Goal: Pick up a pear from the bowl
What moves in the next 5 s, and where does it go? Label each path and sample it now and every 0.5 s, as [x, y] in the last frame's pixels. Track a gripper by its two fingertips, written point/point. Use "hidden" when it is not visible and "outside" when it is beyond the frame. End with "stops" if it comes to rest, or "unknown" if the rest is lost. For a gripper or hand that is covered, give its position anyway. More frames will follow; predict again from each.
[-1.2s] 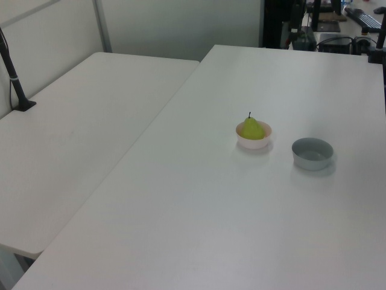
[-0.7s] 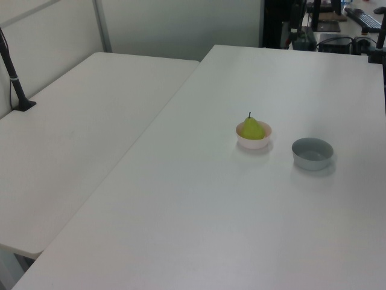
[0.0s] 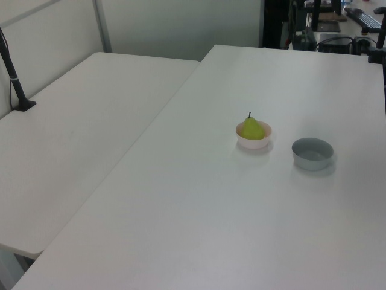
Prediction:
green pear: [252, 130] [252, 130] [252, 130] [252, 130] [252, 130] [252, 130] [253, 127] [263, 97] [279, 72] [302, 63] [309, 70]
gripper: [292, 34]/[296, 44] [274, 53]/[278, 64] [261, 86]/[261, 99] [255, 105]/[255, 118] [253, 116]/[253, 130] [253, 125]/[254, 133] [253, 122]/[253, 130] [263, 89]/[262, 96] [277, 64]/[277, 70] [305, 54]/[307, 58] [311, 63]/[313, 69]

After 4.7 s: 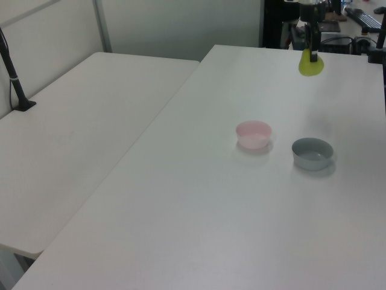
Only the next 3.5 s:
green pear: [311, 63] [308, 75] [305, 90] stops
gripper: [310, 57]/[313, 62] [310, 69]/[311, 75] [307, 84]/[307, 90] [307, 85]/[308, 92] [310, 77]/[310, 88] [307, 49]/[304, 58] [303, 38]/[296, 47] [298, 33]/[290, 42]

